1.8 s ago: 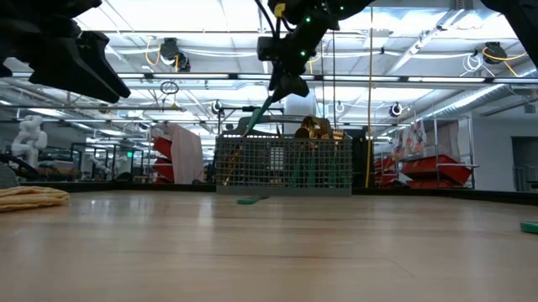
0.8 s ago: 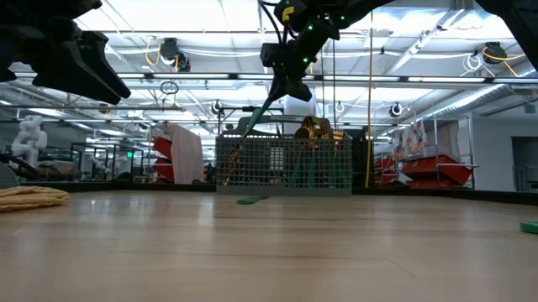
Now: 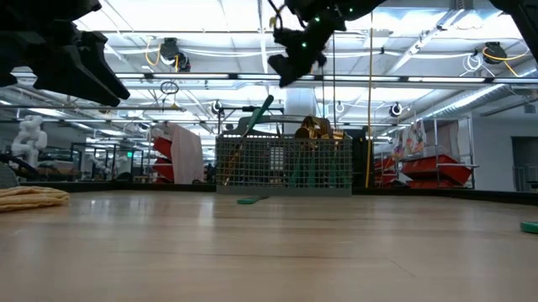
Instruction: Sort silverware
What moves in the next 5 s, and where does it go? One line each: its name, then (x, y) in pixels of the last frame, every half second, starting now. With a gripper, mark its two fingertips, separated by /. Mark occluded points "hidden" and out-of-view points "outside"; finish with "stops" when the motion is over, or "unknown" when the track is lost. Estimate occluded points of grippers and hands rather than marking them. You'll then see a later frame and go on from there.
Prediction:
gray mesh cutlery basket: (284, 162) (284, 162) (284, 162) (284, 162) (284, 162) (293, 159) (294, 162) (294, 162) (318, 163) (324, 163) (324, 163)
green-handled gold knife: (245, 138) (245, 138) (245, 138) (245, 138) (244, 138) (247, 133) (250, 138) (253, 137) (268, 131) (276, 135) (272, 129)
robot's left gripper: (128, 96)/(118, 103) (128, 97)/(119, 103) (128, 97)/(119, 103) (128, 97)/(119, 103) (127, 98)/(119, 103) (125, 101)/(116, 106) (125, 101)/(116, 106) (123, 103)/(114, 107) stops
robot's right gripper: (279, 85)/(281, 84) (259, 103)/(272, 105) (256, 111)/(270, 116) (257, 97)/(269, 104) (261, 99)/(263, 100) (259, 85)/(261, 87) (263, 98)/(266, 99) (268, 101)/(270, 101) (274, 86)/(274, 86) (276, 88)/(276, 88) (277, 79)/(277, 79)

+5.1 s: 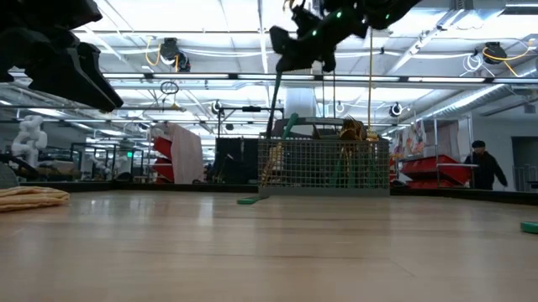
green-handled gold knife: (271, 127) (279, 137) (281, 138) (281, 138) (281, 138) (281, 138) (281, 138) (281, 138) (281, 138) hidden (281, 138)
green-handled gold knife: (254, 200) (254, 200) (254, 200) (254, 200) (254, 200) (254, 200) (266, 201) (282, 202) (285, 202) (285, 202) (279, 202)
robot's right gripper: (278, 69)/(278, 69) (286, 90)/(286, 90) (275, 74)/(285, 78) (260, 40)/(260, 40) (258, 155)/(257, 148) (229, 153)/(234, 152) (273, 202)/(277, 197) (269, 170)/(277, 169) (261, 173)/(279, 173) (274, 201)/(293, 197) (308, 225)/(312, 223)

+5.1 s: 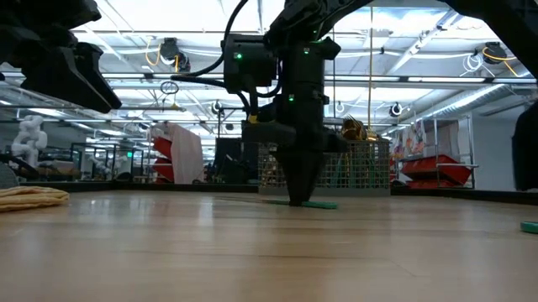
green-handled gold knife: (278, 202) (308, 205) (316, 206) (316, 206) (317, 206) (320, 205) (321, 192) (314, 128) (302, 69) (302, 80) (299, 104)
robot's left gripper: (120, 106)/(109, 111) (120, 106)/(109, 111) (118, 108)/(106, 112) (117, 109)/(105, 113) (118, 107)/(107, 111) (119, 106)/(109, 110) (119, 106)/(109, 110) (119, 106)/(109, 110) (122, 104)/(113, 108) (124, 102)/(116, 106) (127, 97)/(121, 102)
robot's right gripper: (312, 224)/(313, 223) (321, 190)/(321, 190) (342, 156)/(341, 155) (338, 194)/(331, 186) (347, 213)/(341, 206) (352, 228)/(352, 228) (336, 197)/(336, 197) (336, 121)/(336, 121) (312, 68)/(312, 68) (315, 70)/(315, 70) (308, 94)/(308, 94)

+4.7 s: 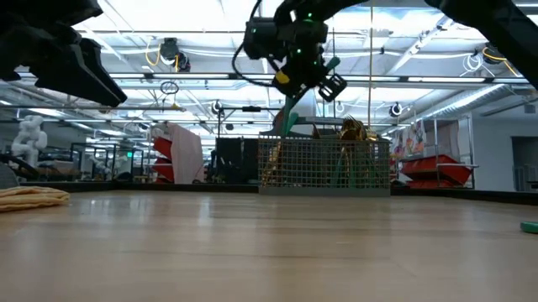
green-handled gold knife: (281, 138) (279, 139) (276, 140) (270, 140) (264, 140) stops
green-handled gold knife: (302, 93) (297, 111) (290, 128) (287, 137) (288, 138) (288, 138) (286, 138) (286, 139) stops
robot's left gripper: (125, 100)/(118, 105) (127, 97)/(121, 102) (127, 98)/(121, 103) (127, 98)/(121, 102) (129, 95)/(124, 99) (131, 92)/(127, 94) (130, 93)/(126, 95) stops
robot's right gripper: (313, 82)/(313, 82) (306, 103)/(306, 103) (307, 110)/(300, 106) (303, 81)/(296, 71) (321, 47)/(328, 42) (318, 95)/(329, 93) (304, 107)/(318, 108) (291, 112)/(302, 114) (296, 111)/(300, 112) (298, 115)/(312, 117) (294, 116)/(308, 118)

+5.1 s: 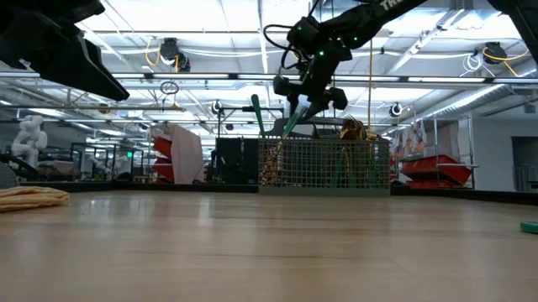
green-handled gold knife: (282, 143) (268, 148) stops
green-handled gold knife: (530, 227) (530, 227) (530, 227) (530, 227) (530, 227) (530, 227) (530, 226) (529, 226) (511, 226) (401, 217) (291, 207)
robot's right gripper: (291, 116)/(304, 118) (269, 108)/(278, 111) (290, 80)/(297, 84) (411, 74)/(408, 80) (531, 152)/(500, 144) outside outside outside outside (412, 171)/(412, 171) (268, 160)/(266, 159)

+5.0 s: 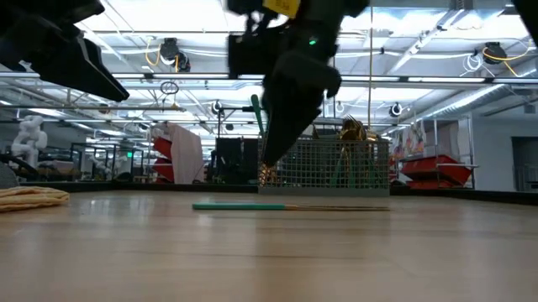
green-handled gold knife: (291, 207) (292, 208) (293, 209) (281, 207) (268, 206) (256, 204) (260, 203) (264, 203) (280, 203) (298, 203) (302, 203)
robot's left gripper: (128, 97)/(123, 99) (125, 100)/(120, 103) (123, 103)/(116, 107) (122, 104)/(115, 107) (116, 104)/(107, 106) (113, 103)/(103, 106) (107, 103)/(95, 106) (105, 106)/(92, 110) (104, 107)/(91, 110) (107, 103)/(97, 107) (107, 103)/(96, 107)
robot's right gripper: (268, 160)/(266, 159) (283, 243)/(276, 237) (269, 234)/(269, 234) (246, 152)/(246, 152) (235, 140)/(237, 141) (215, 181)/(230, 180) (236, 217)/(251, 214) (274, 227)/(280, 223) (277, 219)/(277, 219) (301, 199)/(301, 199) (298, 185)/(298, 183)

